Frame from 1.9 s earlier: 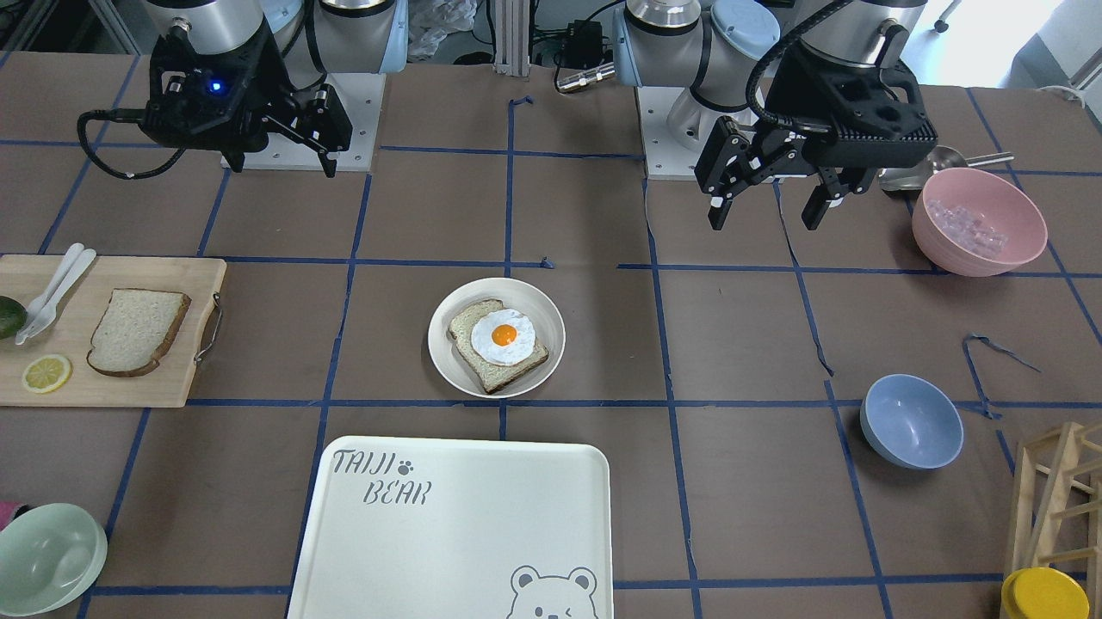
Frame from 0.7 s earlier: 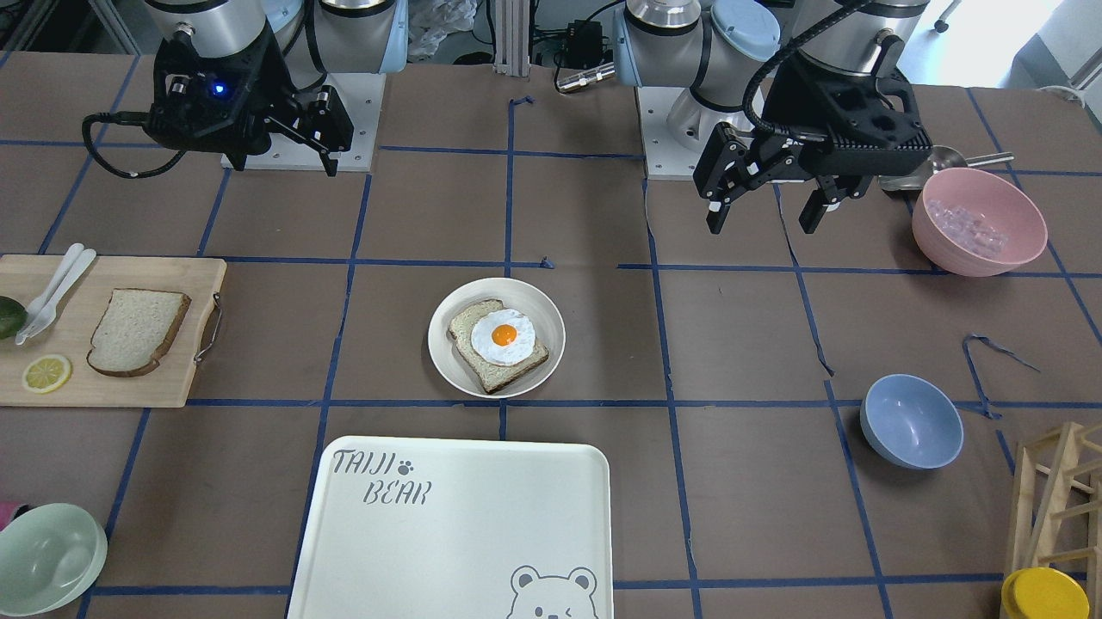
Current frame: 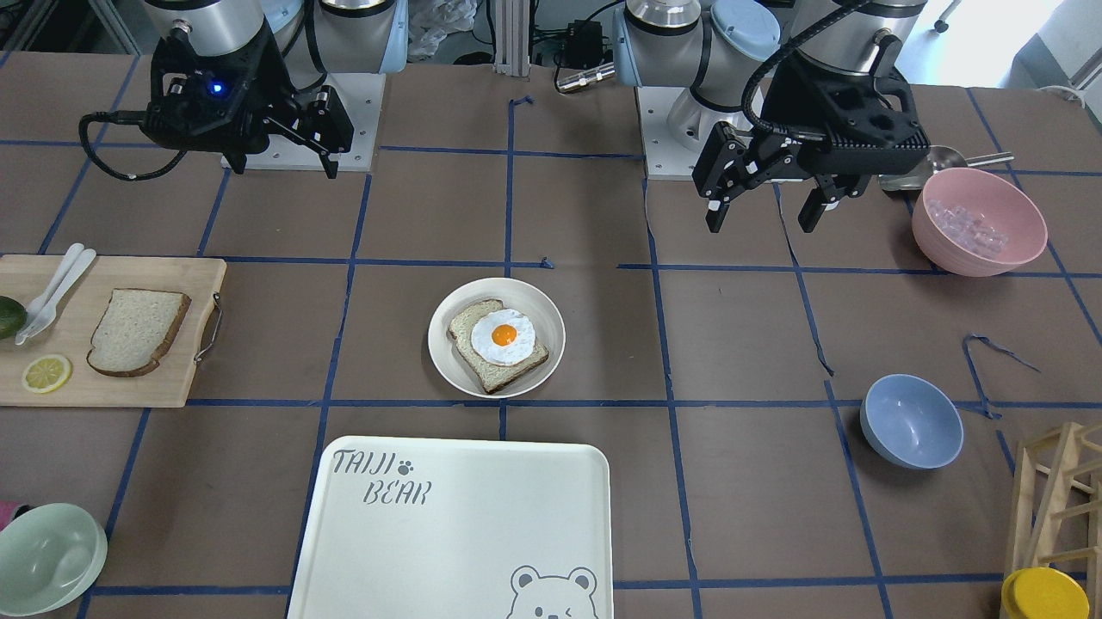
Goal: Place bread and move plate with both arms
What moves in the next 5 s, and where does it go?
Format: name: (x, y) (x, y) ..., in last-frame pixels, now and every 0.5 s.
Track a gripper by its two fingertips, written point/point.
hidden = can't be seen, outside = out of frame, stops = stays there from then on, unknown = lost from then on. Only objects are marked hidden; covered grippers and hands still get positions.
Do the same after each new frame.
robot's right gripper: (332, 171)/(247, 167) (329, 174)/(245, 169) (328, 175)/(243, 170) (319, 200)/(235, 192) (244, 252)/(163, 235) (194, 308)/(139, 289) (182, 349)/(134, 328) (173, 365)/(133, 347) (170, 366)/(131, 349) (156, 360)/(147, 355) (147, 345)/(141, 342)

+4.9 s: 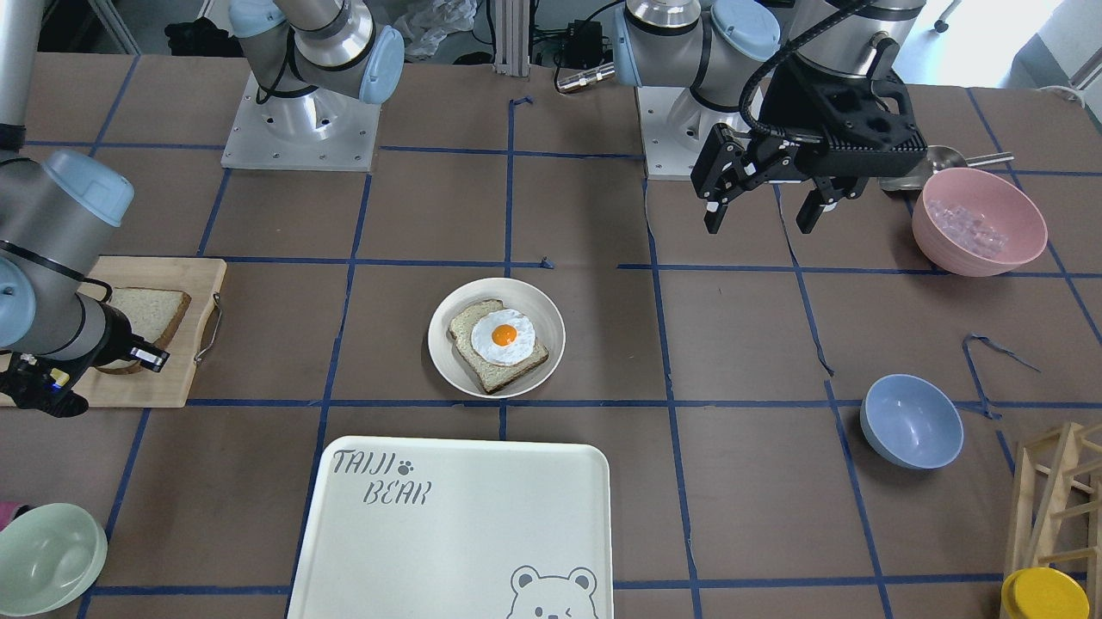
plain bread slice: (138, 332) (145, 317) (287, 301) (408, 292) (471, 292) (507, 300) (504, 318) stops
robot's left gripper: (797, 227)/(713, 227) (797, 227)/(713, 228) (797, 228)/(713, 228) (796, 228)/(712, 229) (797, 229)/(713, 229) (796, 229)/(713, 229) (796, 229)/(713, 229) (796, 229)/(713, 229) (794, 239)/(710, 239) (769, 274)/(691, 277) (687, 301)/(619, 302)
robot's right gripper: (150, 353)/(145, 351) (153, 325)/(148, 323) (266, 313)/(263, 312) (443, 286)/(440, 285) (514, 286)/(511, 285) (514, 300)/(511, 298) (520, 319)/(499, 308) (521, 338)/(462, 307) (450, 296)/(375, 277) (422, 250)/(340, 247) (415, 232)/(330, 237)

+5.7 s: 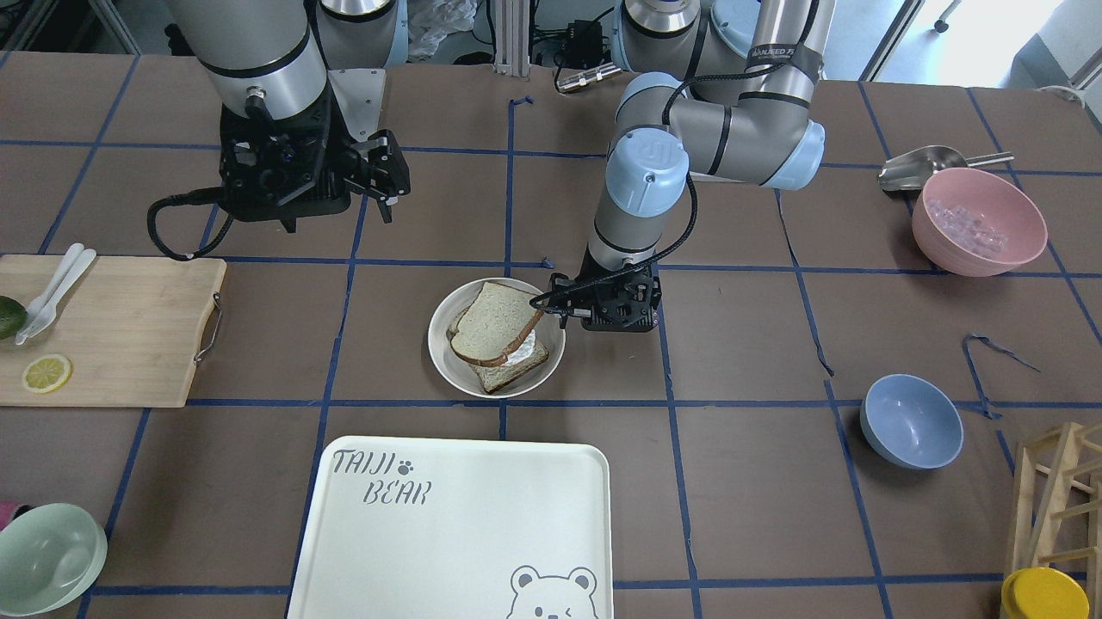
plain bread slice: (498, 323) (498, 323) (499, 326) (497, 333) (472, 361) (455, 399) (451, 452) (449, 501) stops
round white plate: (496, 337) (496, 337) (500, 340) (501, 346) (480, 371) (467, 408) (462, 461) (460, 510) (460, 514) stops
egg-topped bread slice: (498, 346) (498, 346) (503, 349) (505, 356) (487, 382) (474, 422) (470, 477) (468, 527) stops
fried egg: (503, 337) (503, 337) (508, 340) (510, 346) (489, 371) (477, 409) (474, 463) (474, 513) stops
robot's left gripper: (622, 324)/(566, 322) (602, 336)/(548, 336) (580, 346)/(558, 346) (570, 349)/(565, 349) (553, 361)/(550, 361) (540, 388)/(537, 388) (546, 451)/(543, 452) (541, 494)/(538, 494) (540, 503)/(538, 504) (554, 495)/(534, 499) (608, 422)/(544, 432)
robot's right gripper: (389, 213)/(301, 222) (362, 213)/(273, 221) (342, 225)/(253, 232) (322, 235)/(234, 243) (325, 237)/(239, 246) (320, 238)/(233, 245) (307, 242)/(217, 241) stops

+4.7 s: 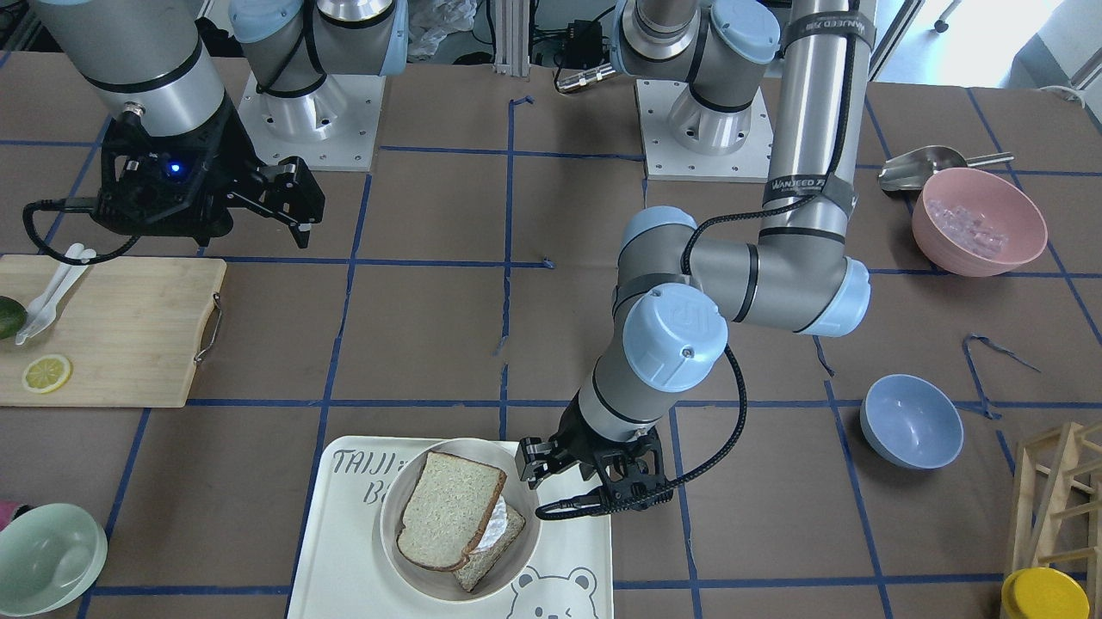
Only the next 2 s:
robot's left gripper: (578, 477)/(535, 485) (630, 370)/(556, 378) (668, 242)/(586, 245) (713, 196)/(627, 195) (724, 191)/(637, 189)

